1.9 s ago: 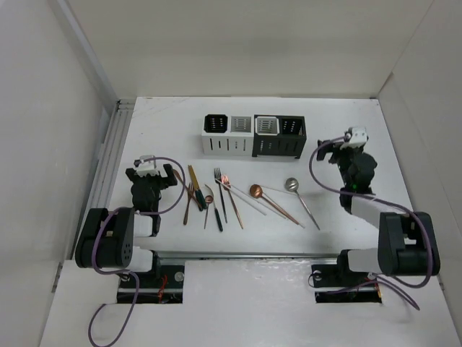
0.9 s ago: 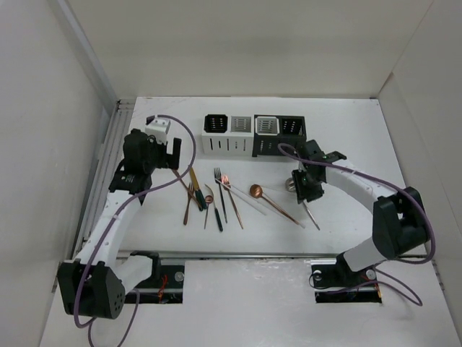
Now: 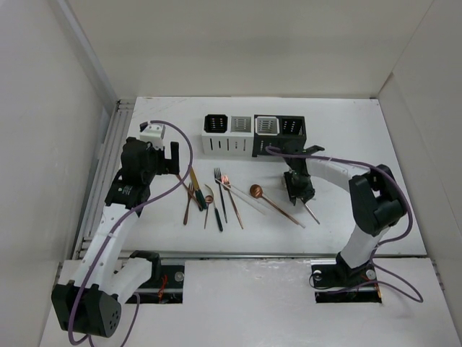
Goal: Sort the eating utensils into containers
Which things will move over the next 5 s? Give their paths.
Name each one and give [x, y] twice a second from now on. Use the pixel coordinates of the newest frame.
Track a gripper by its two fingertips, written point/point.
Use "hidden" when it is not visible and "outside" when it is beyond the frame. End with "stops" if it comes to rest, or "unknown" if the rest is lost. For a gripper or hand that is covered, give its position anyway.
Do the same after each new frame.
silver spoon: [302, 200] [301, 202] [296, 202] [291, 137] [298, 97] [298, 105] hidden [297, 116] [297, 116] [297, 116] [302, 118]
robot's left gripper: [148, 153]/[177, 156] [148, 153]/[177, 156] [147, 155]/[176, 155] [156, 162]/[182, 164] [156, 172]/[180, 170] stops
robot's right gripper: [295, 204]/[304, 203] [295, 203]/[303, 201] [297, 202]/[297, 202] [290, 144]/[290, 144] [302, 89]/[302, 89] [299, 109]/[299, 109] [281, 117]/[305, 120] [265, 181]/[269, 179] [264, 205]/[267, 203] [263, 198]/[266, 196] [265, 201]/[267, 200]

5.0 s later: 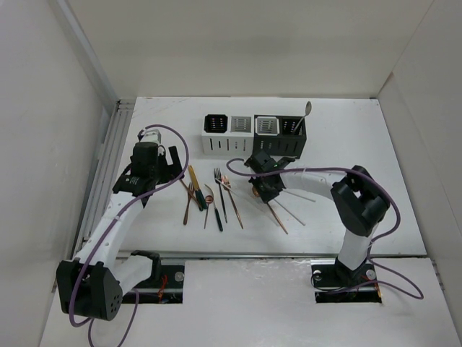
large copper spoon: [269, 208] [265, 172] [280, 144] [294, 121] [302, 102] [300, 111] hidden hidden hidden hidden [305, 120]
robot's left gripper: [155, 174]/[181, 169] [155, 174]/[181, 169] [149, 175]/[174, 168] [144, 175]/[168, 167] [145, 176]/[169, 168] [145, 175]/[167, 168] [150, 164]/[172, 159] [153, 164]/[176, 160] [167, 160]/[189, 160] [222, 177]/[242, 184] [242, 198]/[255, 200]
robot's right gripper: [265, 201]/[266, 201] [260, 161]/[260, 161] [295, 94]/[295, 94] [298, 114]/[298, 114] [306, 90]/[306, 90] [304, 104]/[304, 104] [301, 109]/[301, 109] [301, 109]/[301, 109] [294, 116]/[316, 123] [302, 117]/[329, 126] [309, 140]/[335, 150]

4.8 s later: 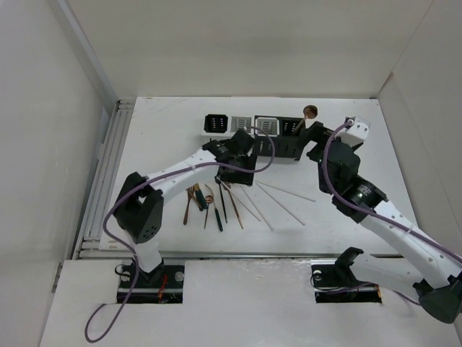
white chopstick: [239, 200] [239, 200] [240, 199] [244, 187] hidden hidden hidden hidden [207, 114] stops
copper fork: [232, 201] [232, 202] [233, 201] [235, 190] stops
robot's left gripper: [235, 183]/[249, 185] [241, 207]/[254, 208] [244, 207]/[249, 207] [245, 199]/[246, 199] [239, 142]/[241, 143] [212, 97]/[214, 97] [211, 103]/[213, 103] [208, 121]/[226, 123] [242, 119]/[262, 123] [246, 194]/[264, 199] [258, 209]/[263, 210]
robot's right gripper: [304, 128]/[330, 139] [313, 147]/[339, 157] [329, 149]/[354, 161] [322, 142]/[350, 151] [290, 143]/[318, 140] [272, 137]/[300, 131] [269, 131]/[296, 126] [277, 146]/[303, 141] [299, 145]/[326, 150] [319, 153]/[344, 166] [325, 159]/[350, 172]

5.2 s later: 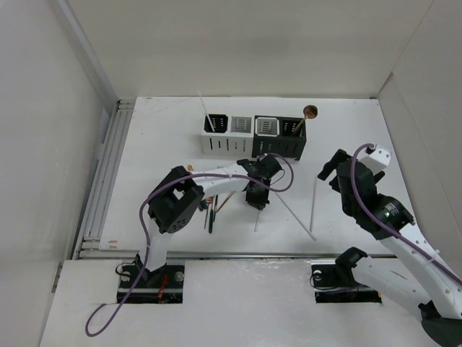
white chopstick: [261, 202] [249, 189] [218, 81] [214, 99] [209, 114] stops
white chopstick: [313, 203] [350, 226] [350, 226] [350, 226] [350, 226] [350, 226] [349, 226] [343, 221] [347, 187] [346, 185] [345, 184]
robot's left gripper: [260, 209]/[262, 210] [249, 192]/[251, 192] [220, 102]/[222, 102] [213, 109]/[214, 109] [199, 100]/[224, 99] [192, 107]/[216, 102] [189, 107]/[212, 102] [185, 110]/[209, 106] stops
robot's right gripper: [327, 164]/[351, 176] [306, 157]/[332, 162] [285, 125]/[311, 126] [282, 114]/[307, 114] [337, 163]/[358, 178] [356, 199]/[373, 212] [351, 214]/[360, 219] [348, 215]/[348, 215] [350, 182]/[353, 183] [342, 187]/[347, 190] [344, 188]/[344, 188]

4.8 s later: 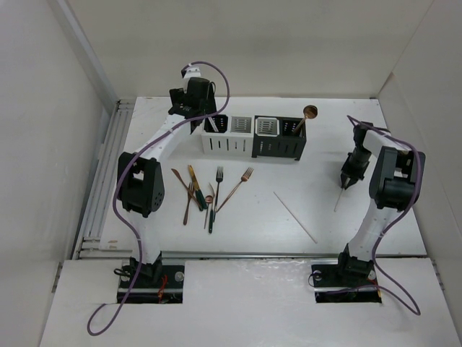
white chopstick: [345, 185] [346, 181] [352, 154] [313, 118] [288, 104] [273, 105] [234, 88] [217, 98] [219, 111] [222, 114] [222, 114]
robot's left gripper: [182, 109]/[206, 106] [186, 108]/[209, 107] [235, 102]/[253, 116] [281, 122]/[287, 143] [280, 117]/[287, 133] [278, 118]/[279, 119] [218, 96]/[220, 97] [216, 109]/[220, 110] [208, 112]/[225, 116] [192, 106]/[211, 107] [184, 114]/[204, 114]
robot's right gripper: [343, 188]/[345, 189] [347, 184]/[347, 184] [355, 148]/[355, 148] [302, 114]/[302, 114] [285, 112]/[285, 112] [274, 108]/[277, 108] [266, 101]/[286, 103] [266, 104]/[287, 106] [260, 169]/[282, 161] [272, 222]/[294, 216] [278, 217]/[299, 213]

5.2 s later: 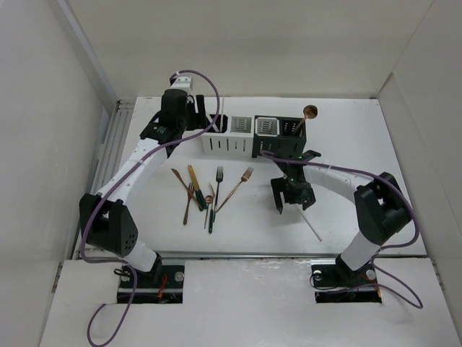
white chopstick: [301, 213] [296, 216] [286, 208] [270, 150] [258, 117] [249, 113] [238, 105] [212, 103] [212, 111] hidden [224, 116]
robot's left gripper: [183, 117]/[203, 116] [173, 118]/[192, 117] [173, 118]/[193, 117] [208, 116]/[225, 126] [238, 119]/[246, 141] [246, 117]/[254, 130] [247, 111]/[248, 113] [218, 100]/[220, 101] [213, 108]/[221, 111] [208, 107]/[225, 112] [227, 121]/[240, 142]
robot's right gripper: [281, 212]/[303, 209] [291, 222]/[297, 221] [288, 221]/[288, 221] [272, 152]/[272, 152] [256, 116]/[256, 116] [247, 110]/[247, 110] [238, 103]/[255, 100] [253, 96]/[272, 93] [257, 94]/[278, 91] [261, 98]/[283, 96] [276, 123]/[300, 120]

